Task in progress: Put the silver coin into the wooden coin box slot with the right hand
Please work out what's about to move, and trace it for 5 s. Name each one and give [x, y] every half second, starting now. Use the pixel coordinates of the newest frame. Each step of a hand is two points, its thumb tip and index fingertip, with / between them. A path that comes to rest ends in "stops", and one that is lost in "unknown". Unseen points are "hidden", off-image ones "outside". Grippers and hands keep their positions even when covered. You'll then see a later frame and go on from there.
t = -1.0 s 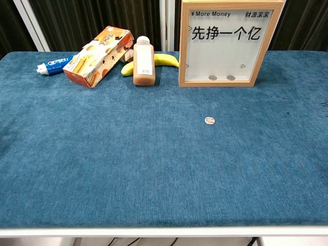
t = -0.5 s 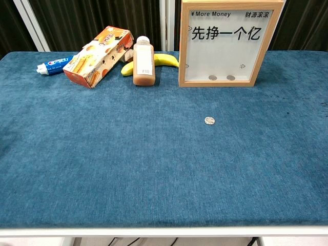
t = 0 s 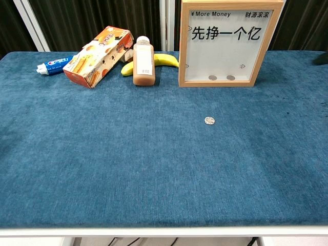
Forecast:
silver coin: [210, 121] [210, 121] [210, 121] [210, 121] [210, 121] [210, 121] [214, 122] [216, 123] [215, 122] [215, 120] [213, 111]
right robot hand: [314, 62]/[318, 23] [255, 116]/[230, 83] [227, 125]/[211, 108] [218, 129]/[204, 116] [217, 127]/[207, 117] [217, 126]/[208, 118] [216, 126]/[212, 121] [217, 125]/[214, 120] [216, 124]/[208, 115] [216, 121]/[214, 118] [215, 111]/[212, 108]

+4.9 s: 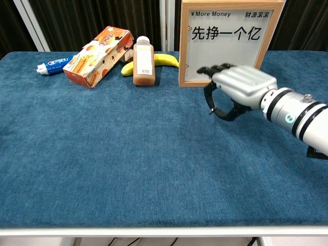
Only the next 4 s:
silver coin: [213, 111] hidden hidden hidden hidden hidden hidden [225, 62] [228, 74]

